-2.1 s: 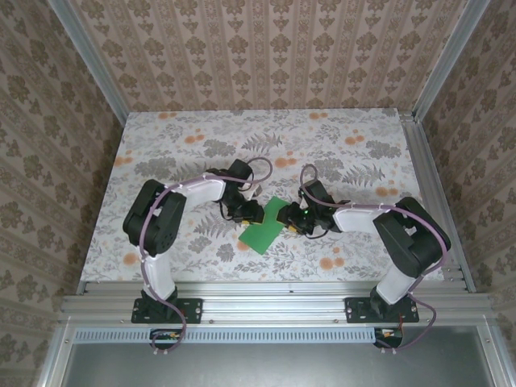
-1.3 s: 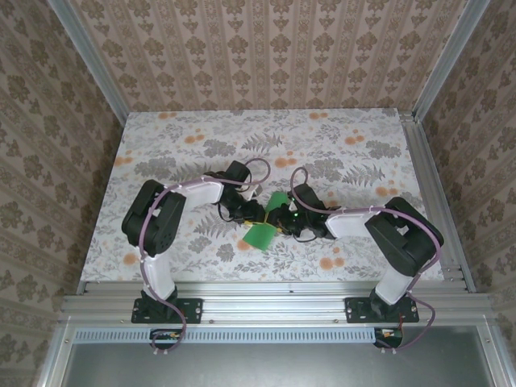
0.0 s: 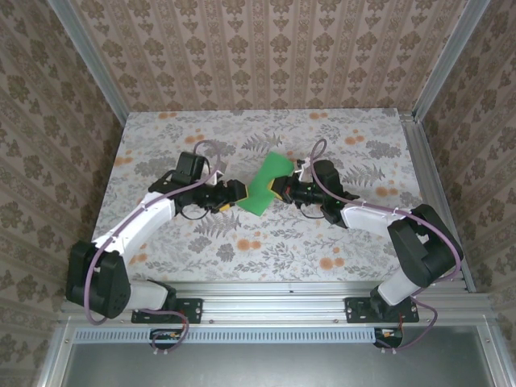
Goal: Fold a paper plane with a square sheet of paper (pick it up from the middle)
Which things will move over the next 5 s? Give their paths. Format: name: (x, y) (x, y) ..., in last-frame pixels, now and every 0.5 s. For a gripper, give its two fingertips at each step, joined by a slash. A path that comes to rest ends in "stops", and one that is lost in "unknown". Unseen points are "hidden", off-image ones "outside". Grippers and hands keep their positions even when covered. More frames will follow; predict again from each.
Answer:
green folded paper: (265, 183) (263, 184) (262, 187) (262, 196) (269, 203) (273, 207) (278, 207) stops
robot's left gripper: (234, 203)/(247, 196) (239, 201)/(247, 195) (243, 199)/(244, 199) (248, 212)/(249, 211) (253, 218)/(254, 218) (258, 217)/(259, 216) (266, 217)/(267, 216) (270, 216)/(272, 215) (276, 214)/(278, 214) (279, 215)/(281, 214) (281, 214)/(283, 213)
robot's right gripper: (268, 187)/(268, 188) (267, 186)/(267, 186) (262, 189)/(263, 190) (260, 198)/(262, 200) (269, 206)/(278, 209) (288, 203)/(300, 207) (288, 207)/(296, 211) (289, 211)/(295, 213) stops

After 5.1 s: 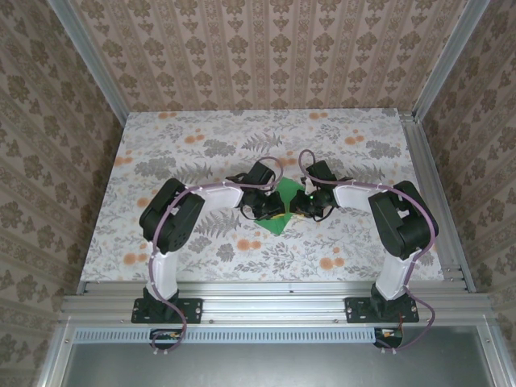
robot's left gripper: (281, 215)/(283, 214) (281, 215)/(283, 214) (280, 214)/(285, 213) (280, 214)/(290, 209) (282, 213)/(287, 210) (280, 214)/(284, 213) (278, 211)/(282, 210) (271, 200)/(281, 198) (263, 193)/(272, 197) (267, 191)/(276, 196) (265, 198)/(273, 202)

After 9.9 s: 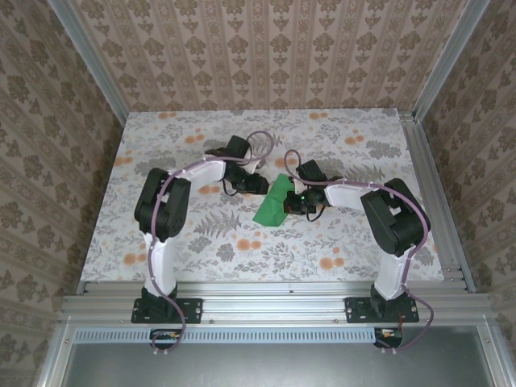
robot's left gripper: (258, 193)/(266, 193) (269, 199)/(274, 199) (273, 207)/(277, 206) stops
robot's right gripper: (285, 211)/(285, 211) (285, 211)/(285, 211) (285, 211)/(286, 211) (285, 211)/(288, 212) (289, 202)/(293, 203) (282, 203)/(283, 203) (280, 209)/(281, 209) (285, 214)/(285, 214) stops

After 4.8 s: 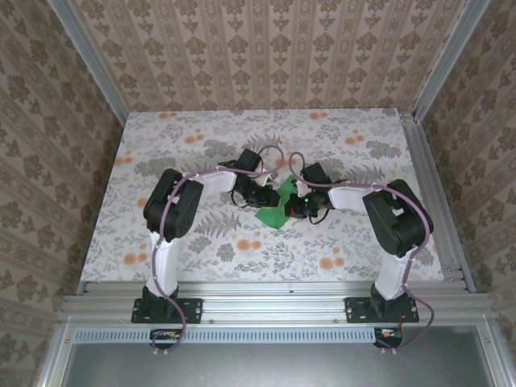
robot's left gripper: (274, 207)/(278, 207) (272, 200)/(276, 199) (275, 200)/(279, 199) (278, 200)/(282, 199) (272, 187)/(276, 186) (278, 201)/(282, 200) (279, 214)/(283, 214) (280, 217)/(284, 216) (281, 221)/(285, 221) (281, 225)/(284, 225) (276, 202)/(280, 201)

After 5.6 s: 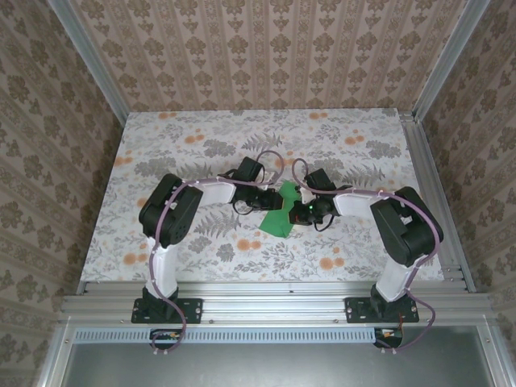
robot's right gripper: (289, 221)/(290, 221) (286, 214)/(287, 215) (278, 228)/(279, 228) (280, 232)/(280, 232) (280, 237)/(281, 237) (281, 243)/(281, 243) (284, 239)/(284, 239) (278, 228)/(278, 228) (284, 236)/(284, 236) (293, 218)/(296, 220) (289, 216)/(296, 220)

